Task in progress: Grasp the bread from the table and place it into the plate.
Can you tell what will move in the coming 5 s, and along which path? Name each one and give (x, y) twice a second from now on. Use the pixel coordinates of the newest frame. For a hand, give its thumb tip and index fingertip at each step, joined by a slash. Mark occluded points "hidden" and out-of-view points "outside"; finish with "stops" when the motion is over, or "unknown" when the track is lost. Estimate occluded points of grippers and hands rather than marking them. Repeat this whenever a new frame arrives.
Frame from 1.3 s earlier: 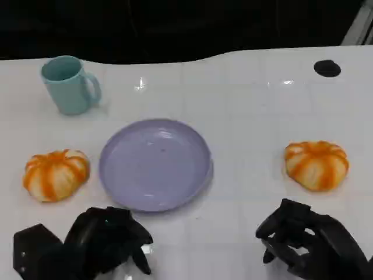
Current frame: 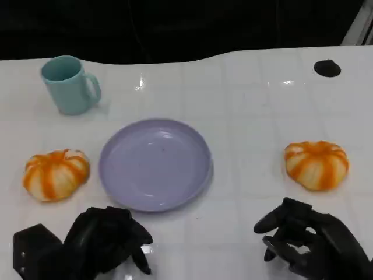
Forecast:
orange striped bread: (316, 165) (316, 165) (316, 165) (316, 165) (316, 165) (316, 165) (316, 165) (312, 162) (272, 153) (228, 142) (189, 144)
left robot hand: (149, 274)/(152, 242) (150, 274)/(153, 242) (152, 274)/(154, 242) (151, 275)/(154, 243) (151, 276)/(153, 244) (150, 278)/(152, 246) (150, 278)/(153, 247) (151, 278)/(153, 246) (152, 279)/(155, 247) (154, 279)/(156, 247) (155, 279)/(158, 247)
right robot hand: (263, 238)/(255, 231) (283, 221)/(273, 189) (304, 207)/(291, 153) (308, 204)/(292, 146) (308, 199)/(291, 141) (312, 197)/(298, 144) (310, 191)/(300, 154) (305, 187)/(297, 156) (269, 181)/(259, 149) (229, 172)/(217, 139) (191, 172)/(176, 139)

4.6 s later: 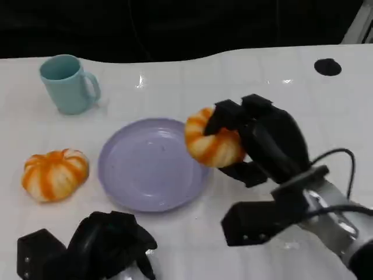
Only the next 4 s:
orange striped bread: (216, 138) (182, 146) (167, 157) (164, 172) (163, 178) stops
right robot hand: (217, 168)/(205, 134) (184, 173)/(169, 141) (168, 184)/(151, 148) (161, 186)/(142, 135) (172, 192)/(155, 135) (202, 202)/(189, 165) (241, 214)/(230, 211) (265, 233)/(257, 232) (269, 239)/(261, 237)

